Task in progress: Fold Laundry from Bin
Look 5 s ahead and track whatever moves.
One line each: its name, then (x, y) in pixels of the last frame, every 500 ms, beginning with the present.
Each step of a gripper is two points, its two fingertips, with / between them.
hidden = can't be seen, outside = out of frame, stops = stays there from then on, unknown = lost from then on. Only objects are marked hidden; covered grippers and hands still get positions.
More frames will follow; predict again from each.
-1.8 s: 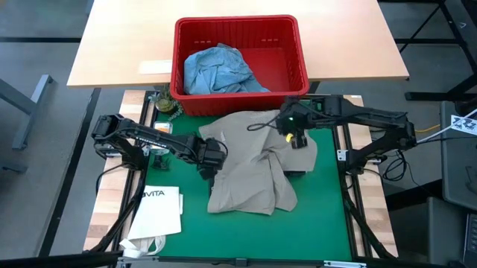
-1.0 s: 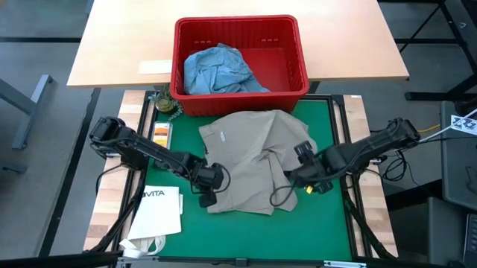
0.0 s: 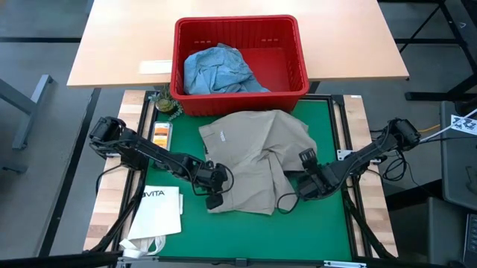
left gripper: (212, 173)/(210, 164) (212, 168)/(210, 165) (212, 165)/(210, 162) (211, 165)/(210, 161) (209, 177)/(210, 169) (208, 188)/(210, 176) (210, 195)/(208, 183) (212, 201)/(207, 190) (215, 205)/(208, 194) (217, 209)/(209, 198) (216, 208)/(212, 202)
right gripper: (295, 172)/(301, 162) (297, 167)/(299, 164) (307, 166)/(309, 163) (315, 166)/(317, 162) (315, 169)/(320, 161) (314, 174)/(321, 164) (308, 189)/(318, 180) (303, 204)/(314, 195) (299, 210)/(310, 201) (294, 211)/(303, 201) (295, 207)/(300, 203)

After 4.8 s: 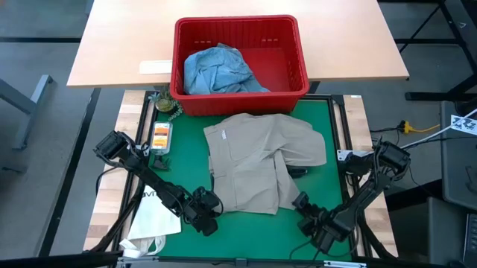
beige shorts: (262, 162) (261, 163) (261, 165) (260, 167) (260, 176) (261, 185) stops
left gripper: (217, 209)/(210, 199) (215, 207)/(212, 203) (214, 206)/(211, 203) (211, 206)/(209, 203) (204, 206)/(202, 203) (197, 205)/(195, 202) (196, 204)/(194, 201) (199, 203)/(192, 193) (207, 210)/(195, 193) (212, 213)/(200, 196) (213, 211)/(205, 198)
right gripper: (294, 209)/(302, 201) (296, 206)/(299, 203) (296, 204)/(299, 201) (298, 203)/(301, 200) (310, 208)/(313, 205) (322, 213)/(325, 210) (325, 214)/(328, 210) (322, 216)/(331, 208) (314, 211)/(326, 202) (303, 203)/(314, 193) (299, 195)/(307, 187)

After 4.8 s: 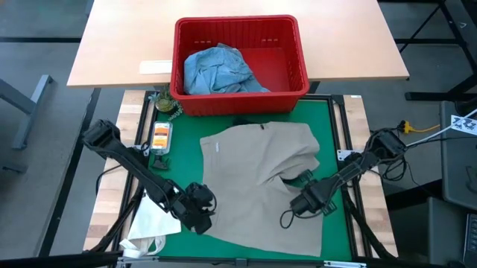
left gripper: (214, 213)/(204, 197) (210, 208)/(206, 200) (211, 209)/(206, 200) (216, 205)/(210, 194) (223, 194)/(218, 183) (227, 186)/(221, 176) (230, 178)/(225, 169) (232, 166)/(227, 158) (232, 153)/(227, 146) (230, 154)/(225, 147) (229, 164)/(224, 156)
right gripper: (296, 197)/(306, 188) (304, 191)/(309, 185) (309, 188)/(313, 183) (306, 184)/(312, 176) (301, 177)/(307, 165) (294, 172)/(299, 160) (289, 171)/(293, 159) (288, 173)/(291, 166) (288, 175)/(291, 170) (288, 174)/(291, 169) (290, 171)/(293, 166)

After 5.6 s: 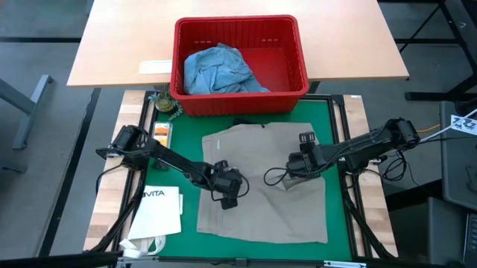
left gripper: (227, 175)/(223, 167) (225, 178)/(221, 170) (224, 179)/(220, 171) (224, 179)/(220, 171) (229, 182)/(224, 174) (225, 195)/(219, 188) (220, 211)/(211, 205) (215, 226)/(203, 221) (212, 231)/(200, 226) (210, 234)/(198, 230) (208, 234)/(201, 232)
right gripper: (291, 167)/(294, 163) (299, 164)/(302, 159) (297, 178)/(301, 170) (301, 185)/(304, 178) (303, 187)/(307, 180) (304, 198)/(310, 192) (304, 211)/(313, 206) (304, 225)/(316, 220) (307, 236)/(319, 231) (310, 243)/(321, 239) (312, 244)/(319, 241)

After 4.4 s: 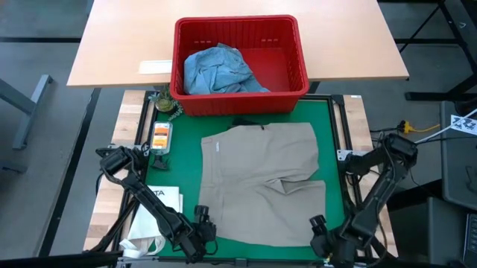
beige shorts: (262, 185) (262, 185) (262, 187) (261, 185) (260, 178) (260, 171) (263, 162) (265, 154) stops
left gripper: (210, 234)/(198, 230) (208, 234)/(200, 231) (207, 235)/(202, 233) (207, 231)/(204, 229) (210, 214)/(207, 212) (212, 195)/(209, 193) (212, 169)/(209, 167) (212, 146)/(209, 144) (209, 136)/(206, 134) (207, 132)/(203, 130) (209, 134)/(199, 129)
right gripper: (309, 243)/(322, 239) (311, 243)/(319, 240) (315, 245)/(320, 242) (316, 237)/(319, 235) (310, 213)/(313, 210) (306, 186)/(309, 183) (306, 156)/(309, 153) (306, 129)/(309, 127) (306, 123)/(309, 121) (305, 120)/(309, 117) (302, 121)/(313, 116)

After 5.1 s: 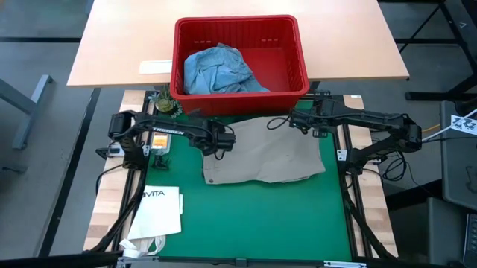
left gripper: (209, 135)/(198, 130) (219, 147)/(208, 142) (233, 153)/(223, 147) (232, 144)/(225, 138) (234, 147)/(227, 141) (236, 158)/(227, 153) (235, 162)/(227, 158) stops
right gripper: (302, 122)/(314, 117) (297, 132)/(309, 125) (288, 157)/(299, 151) (291, 166)/(298, 161) (290, 165)/(297, 159) (299, 191)/(310, 185) (303, 192)/(315, 185) (307, 186)/(320, 180) (312, 180)/(325, 175) (314, 177)/(324, 174) (315, 175)/(320, 173)

